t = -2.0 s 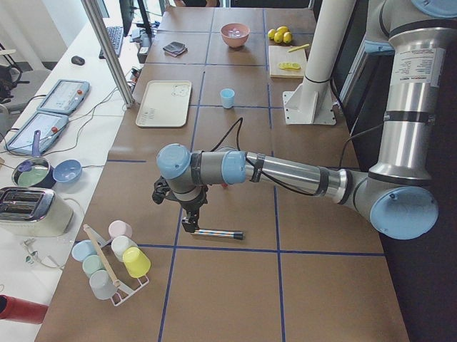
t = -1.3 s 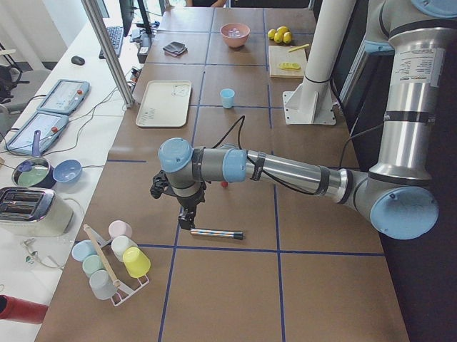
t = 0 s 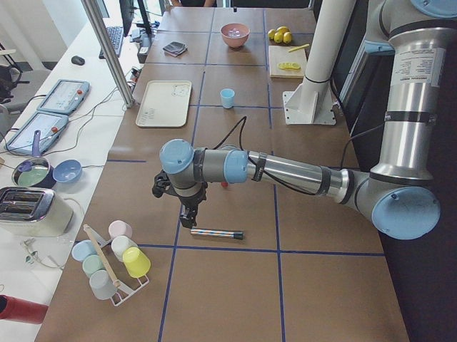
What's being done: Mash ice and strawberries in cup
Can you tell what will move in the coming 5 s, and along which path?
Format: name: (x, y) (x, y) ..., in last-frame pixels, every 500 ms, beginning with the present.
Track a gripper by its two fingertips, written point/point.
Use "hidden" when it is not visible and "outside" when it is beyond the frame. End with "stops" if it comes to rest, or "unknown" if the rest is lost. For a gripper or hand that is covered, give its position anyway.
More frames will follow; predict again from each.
clear ice cube: (236, 33) (236, 33) (236, 33) (236, 33) (236, 33) (236, 33) (236, 33) (236, 33) (234, 37) (230, 42) hidden
robot's right gripper: (235, 12)/(234, 8) (235, 22)/(235, 17) (234, 31)/(238, 26) (235, 34)/(240, 30) (236, 36)/(242, 31) (236, 36)/(241, 32) (237, 36)/(240, 33) (237, 35)/(239, 34) (235, 33)/(237, 32) (228, 41)/(230, 40) (225, 65)/(228, 65)

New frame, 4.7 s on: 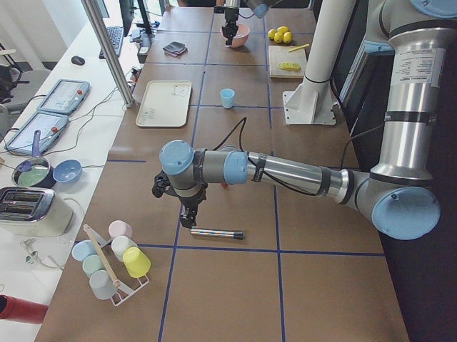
robot's right gripper: (227, 46)/(229, 46) (225, 74)/(228, 74) (226, 87)/(228, 86) (225, 88)/(230, 87) (221, 75)/(230, 73) (224, 44)/(230, 41) (236, 31)/(235, 25) (239, 29)/(235, 21) (239, 30)/(234, 23) (238, 33)/(234, 27) (239, 34)/(235, 28)

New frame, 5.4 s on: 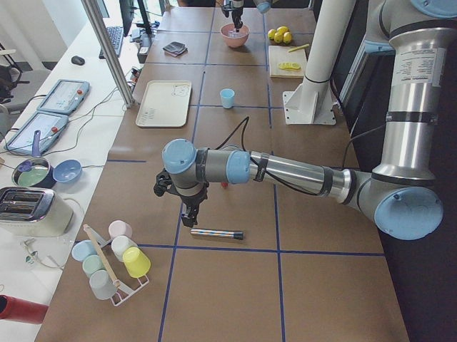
clear ice cube: (237, 32) (237, 32) (237, 32) (236, 37) (232, 63) (228, 80) (228, 88) hidden hidden hidden hidden
robot's right gripper: (238, 33)/(236, 30) (237, 32)/(236, 30) (238, 30)/(237, 28) (235, 37)/(235, 36) (234, 62)/(234, 61) (228, 84)/(229, 83) (228, 89)/(229, 88) (228, 90)/(231, 85) (229, 70)/(232, 66) (233, 41)/(233, 36) (237, 29)/(233, 22)

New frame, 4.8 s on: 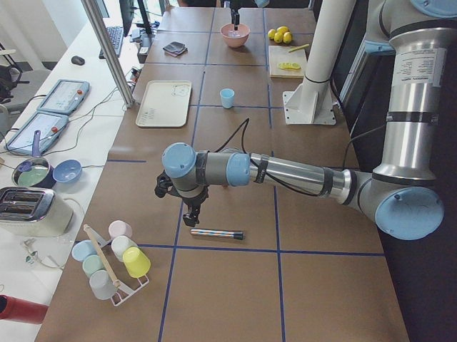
clear ice cube: (233, 34) (233, 34) (233, 34) (233, 34) (233, 34) (233, 34) (233, 34) (233, 34) (232, 42) (231, 55) (229, 67)
robot's right gripper: (236, 31)/(233, 26) (237, 29)/(233, 22) (236, 30)/(232, 24) (235, 33)/(231, 27) (236, 35)/(232, 29) (235, 36)/(231, 30) (235, 37)/(232, 32) (233, 36)/(232, 35) (233, 35)/(232, 34) (230, 37)/(230, 36) (230, 62)/(231, 61)

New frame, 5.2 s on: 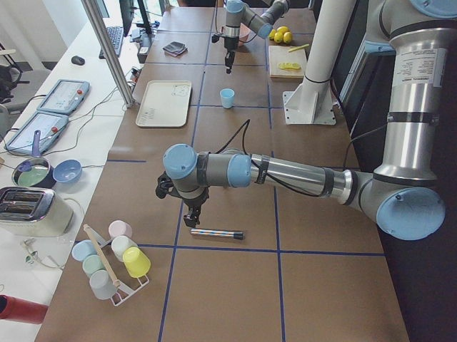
clear ice cube: (228, 73) (225, 86) hidden hidden hidden hidden hidden hidden hidden hidden hidden
robot's left gripper: (197, 222)/(206, 199) (197, 222)/(206, 199) (196, 222)/(205, 198) (195, 216)/(206, 193) (204, 198)/(211, 178) (215, 190)/(220, 173) (219, 191)/(223, 175) (221, 192)/(225, 177) (222, 191)/(225, 179) (221, 171)/(223, 166) (222, 112)/(223, 106)
robot's right gripper: (228, 75)/(229, 73) (224, 88)/(225, 87) (226, 91)/(227, 89) (222, 85)/(226, 81) (223, 57)/(227, 54) (228, 43)/(230, 39) stops

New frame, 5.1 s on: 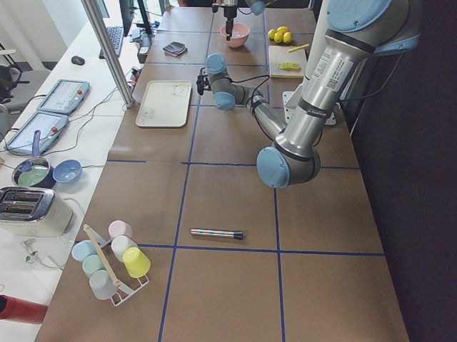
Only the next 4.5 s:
robot's left gripper: (224, 105)/(224, 99) (227, 89)/(227, 84) (227, 90)/(227, 84) (227, 94)/(228, 84) (226, 96)/(227, 84) (215, 127)/(216, 114) (200, 179)/(204, 166) (194, 225)/(197, 209) (199, 238)/(200, 221) (203, 240)/(205, 224)
robot's right gripper: (228, 41)/(230, 38) (228, 41)/(230, 38) (228, 42)/(230, 38) (228, 42)/(230, 38) (228, 41)/(230, 38) (229, 36)/(230, 32) (229, 30)/(229, 25) stops

